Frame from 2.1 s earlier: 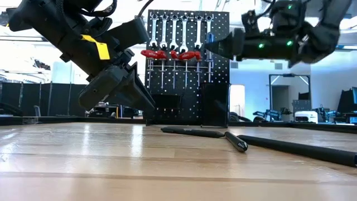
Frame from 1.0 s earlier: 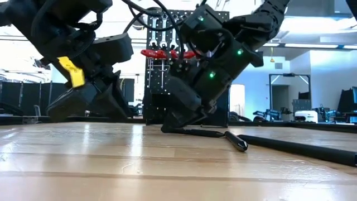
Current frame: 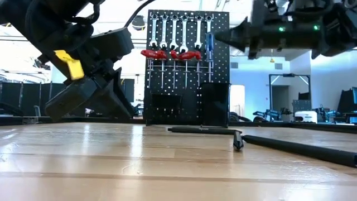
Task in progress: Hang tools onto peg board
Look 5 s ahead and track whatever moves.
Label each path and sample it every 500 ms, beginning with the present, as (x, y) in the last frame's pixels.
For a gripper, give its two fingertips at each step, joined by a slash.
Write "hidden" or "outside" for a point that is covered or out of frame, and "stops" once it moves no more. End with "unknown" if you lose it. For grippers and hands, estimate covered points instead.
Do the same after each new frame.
black marker pen: (205, 131) (205, 131) (207, 130) (211, 130) (208, 131) (208, 131) (209, 131) (209, 131) (210, 131) (205, 128) (201, 124)
right gripper: (215, 38)/(215, 35) (188, 98)/(190, 93) (180, 121)/(182, 116) (184, 119)/(186, 114) (203, 102)/(204, 97) (176, 132)/(182, 128) (183, 133)/(188, 128) (189, 133)/(194, 128) (196, 133)/(200, 128) (190, 128)/(194, 123) (184, 122)/(187, 118)

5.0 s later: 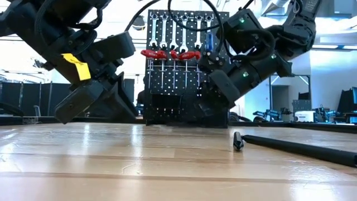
black marker pen: (201, 124) (197, 127) (194, 129) (190, 132) (193, 130) (208, 73) hidden hidden hidden hidden (212, 22)
left gripper: (133, 121)/(138, 114) (135, 120)/(140, 114) (137, 119)/(142, 113) (139, 119)/(144, 113) (139, 119)/(144, 113) (146, 114)/(151, 107) (180, 54)/(181, 47) (216, 19)/(215, 12) (227, 6)/(226, 1) (223, 1)/(221, 0) (220, 28)/(218, 22)
right gripper: (184, 122)/(187, 118) (183, 126)/(187, 121) (182, 130)/(186, 125) (181, 133)/(186, 128) (183, 133)/(187, 127) (201, 72)/(202, 68) (210, 12)/(213, 11) (204, 0)/(207, 0) (201, 0)/(204, 0) (200, 0)/(203, 0) (197, 1)/(201, 0)

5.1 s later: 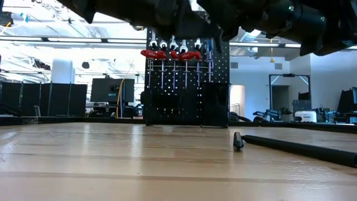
black marker pen: (212, 22) (202, 38) (211, 38) (221, 38) (226, 48) (232, 84) (266, 127) (266, 127) (271, 128) (278, 123) (262, 95)
left gripper: (220, 35)/(218, 28) (200, 67)/(201, 61) (187, 83)/(189, 77) (174, 98)/(176, 93) (167, 103)/(169, 97) (168, 100)/(170, 93) stops
right gripper: (197, 2)/(200, 0) (205, 15)/(209, 2) (212, 16)/(215, 7) (218, 18)/(222, 12) (224, 35)/(227, 31) (224, 61)/(226, 58) (239, 78)/(235, 75) (266, 117)/(256, 116) (272, 128)/(263, 127) (261, 122)/(258, 119) (241, 90)/(239, 87)

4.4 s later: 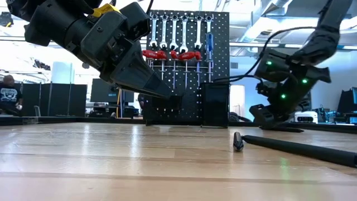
black marker pen: (282, 129) (265, 100) (247, 65) (231, 23) (226, 22) (223, 34) (208, 38) (202, 40) (200, 42) (200, 42) (206, 39)
left gripper: (170, 98)/(172, 92) (170, 98)/(172, 92) (182, 82)/(183, 75) (228, 47)/(230, 39) (235, 34)/(242, 20) (233, 45)/(238, 38) (217, 55)/(219, 50) (210, 61)/(212, 55) (209, 63)/(211, 57) (209, 63)/(211, 57) (189, 68)/(192, 62)
right gripper: (266, 128)/(262, 126) (245, 96)/(242, 94) (227, 55)/(226, 53) (213, 2)/(213, 0) (211, 4)/(211, 0) (208, 8)/(209, 4) (205, 16)/(206, 10) (202, 21)/(202, 12) (198, 25)/(199, 13) (196, 24)/(197, 17) (201, 20)/(203, 16)

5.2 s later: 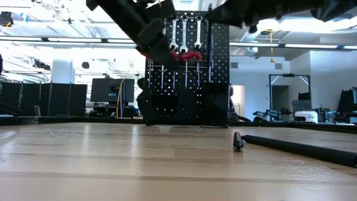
black marker pen: (210, 36) (216, 56) (221, 76) hidden hidden hidden hidden hidden hidden hidden hidden
black marker pen: (238, 141) (238, 141) (238, 141) (238, 141) (238, 141) (235, 140) (230, 138) (226, 136) (223, 135) (216, 134) (205, 133)
black marker pen: (303, 150) (303, 150) (303, 150) (303, 150) (303, 150) (306, 150) (310, 151) (314, 151) stops
left gripper: (175, 71)/(179, 66) (168, 66)/(172, 62) (162, 61)/(166, 58) (159, 63)/(163, 59) (195, 92)/(199, 86) (222, 116)/(226, 108) (223, 122)/(227, 115) (225, 129)/(228, 123) (229, 135)/(228, 128) (221, 138)/(216, 131) (194, 118)/(193, 111)
right gripper: (205, 18)/(207, 14) (213, 39)/(216, 35) (221, 60)/(224, 57) (224, 61)/(227, 57) (255, 60)/(258, 50) (274, 57)/(278, 46) (273, 57)/(276, 47) (273, 57)/(274, 48) (271, 57)/(272, 48) (271, 57)/(272, 48) (264, 57)/(265, 46)

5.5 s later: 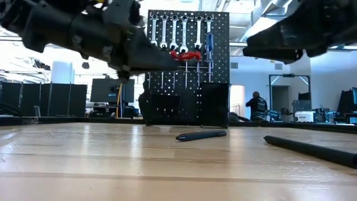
black marker pen: (201, 135) (198, 134) (195, 134) (185, 106) (177, 41) (177, 12) (189, 20) (209, 40) (222, 63) (222, 79) hidden
left gripper: (176, 70)/(178, 64) (190, 96)/(188, 90) (204, 121)/(199, 115) (201, 109)/(197, 103) (198, 37)/(199, 30) (201, 3)/(204, 0) (190, 31)/(194, 29) (174, 82)/(179, 76) (164, 113)/(169, 105) (162, 112)/(166, 103) (161, 112)/(165, 103)
right gripper: (243, 54)/(247, 40) (249, 46)/(255, 32) (255, 39)/(262, 23) (254, 48)/(262, 33) (228, 31)/(232, 23) (211, 4)/(214, 3) (213, 12)/(216, 11) (218, 31)/(221, 28) (222, 51)/(225, 48) (228, 59)/(231, 53) (237, 51)/(239, 40)

